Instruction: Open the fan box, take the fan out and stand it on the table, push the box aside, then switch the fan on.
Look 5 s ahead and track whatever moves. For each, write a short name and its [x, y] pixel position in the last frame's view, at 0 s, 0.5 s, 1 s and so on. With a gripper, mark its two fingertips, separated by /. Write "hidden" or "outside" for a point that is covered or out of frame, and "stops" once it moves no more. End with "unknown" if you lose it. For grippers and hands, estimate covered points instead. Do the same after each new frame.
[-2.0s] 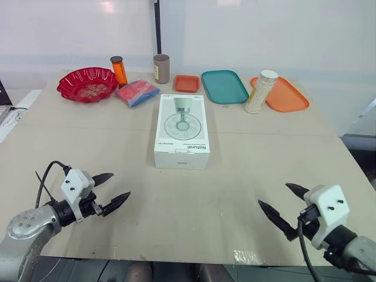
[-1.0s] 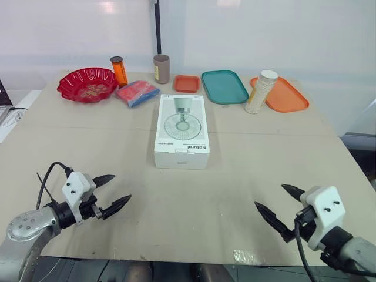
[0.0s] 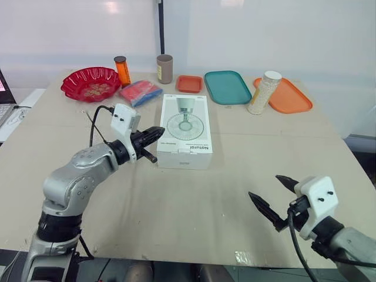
left gripper: [163, 127]/[165, 129] [170, 133]/[172, 134] [174, 134]/[175, 136] [175, 134]/[176, 136] [176, 134]/[178, 136] [176, 135]/[178, 137] [178, 136]/[179, 138] stops
right gripper: [275, 175]/[248, 192] [267, 173]/[241, 189] [250, 156]/[225, 174] [224, 137]/[203, 157] [210, 131]/[191, 152] [206, 131]/[188, 151] [204, 131]/[185, 151] [202, 132]/[183, 152] [203, 129]/[184, 149] [200, 132]/[181, 153] [201, 132]/[183, 152]

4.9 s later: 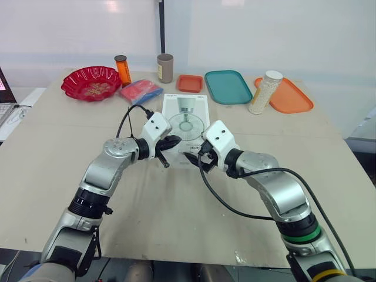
white fan box: [185, 132] [184, 131] [183, 130] [183, 128] [181, 127] stops
left gripper: [180, 137]/[182, 139] [180, 137]/[182, 139] [181, 138]/[183, 140] [181, 138]/[183, 140] [174, 132]/[175, 134] [172, 130]/[174, 132] [163, 127]/[165, 129] [170, 128]/[172, 130] [175, 131]/[176, 133] [176, 132]/[178, 134] [178, 133]/[180, 135]
right gripper: [201, 133]/[183, 152] [201, 131]/[183, 150] [204, 123]/[186, 142] [207, 116]/[189, 134] [208, 117]/[189, 136] [214, 124]/[195, 142] [226, 121]/[204, 137] [207, 131]/[188, 149] [202, 128]/[183, 146] [204, 122]/[184, 140] [206, 115]/[186, 134]

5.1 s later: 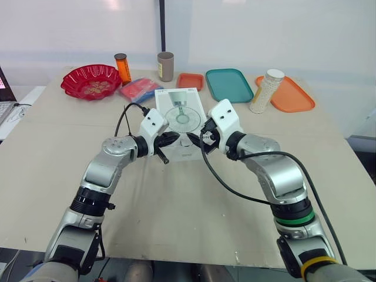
white fan box: [183, 125] [182, 125] [183, 126] [185, 129] [185, 131] [182, 140] stops
left gripper: [179, 133]/[180, 135] [178, 135]/[179, 136] [179, 135]/[180, 137] [178, 136]/[179, 138] [177, 136]/[178, 138] [173, 135]/[175, 138] [170, 136]/[172, 138] [171, 136]/[173, 138] [172, 136]/[174, 138] [172, 134]/[174, 135] [155, 125]/[157, 127]
right gripper: [207, 114]/[186, 133] [229, 135]/[210, 155] [211, 145]/[194, 164] [206, 156]/[190, 178] [201, 162]/[187, 187] [195, 174]/[186, 201] [207, 168]/[193, 190] [204, 167]/[189, 188] [201, 165]/[185, 185] [200, 164]/[183, 185] [199, 160]/[183, 182]

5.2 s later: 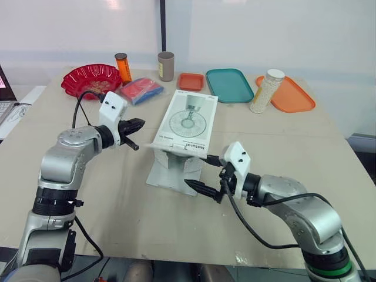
left gripper: [143, 120]/[145, 122] [143, 122]/[144, 124] [154, 125]/[155, 127] [164, 128]/[166, 129] [175, 130]/[177, 132] [177, 130]/[179, 132] [178, 130]/[180, 132] [179, 130]/[180, 132] [178, 130]/[180, 132] [178, 130]/[180, 132] [175, 126]/[177, 127]
right gripper: [199, 157]/[184, 180] [200, 141]/[184, 162] [194, 146]/[183, 160] [188, 151]/[182, 159] [182, 156]/[180, 158] [185, 151]/[183, 153] [205, 167]/[203, 169] [216, 167]/[215, 170] [214, 154]/[212, 156] [211, 141]/[209, 143] [210, 133]/[208, 136]

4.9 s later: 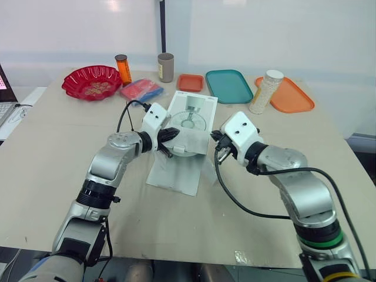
left gripper: [179, 129]/[180, 131] [161, 111]/[163, 113] [163, 128]/[165, 130] [167, 149]/[169, 152] [161, 154]/[163, 157] [148, 149]/[149, 151] [157, 139]/[158, 142] [160, 138]/[161, 140] [160, 139]/[161, 141] [152, 136]/[154, 138] [151, 143]/[153, 145]
right gripper: [212, 132]/[210, 135] [201, 138]/[200, 140] [197, 137]/[195, 140] [192, 137]/[191, 139] [186, 140]/[185, 142] [187, 139]/[186, 141] [188, 139]/[186, 141] [192, 136]/[190, 139] [194, 135]/[193, 137] stops

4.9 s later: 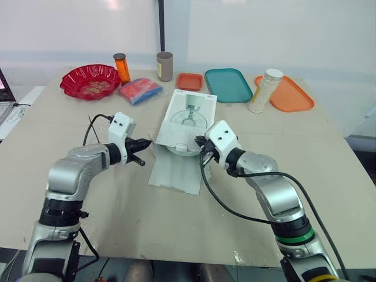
left gripper: [150, 140]/[152, 142] [153, 155]/[155, 156] [167, 165]/[169, 167] [173, 156]/[176, 158] [175, 150]/[176, 154] [177, 149]/[179, 153] [179, 146]/[181, 150] [178, 143]/[181, 147] [178, 141]/[181, 145] stops
right gripper: [196, 137]/[194, 139] [194, 136]/[193, 138] [192, 134]/[190, 136] [189, 133]/[187, 135] stops

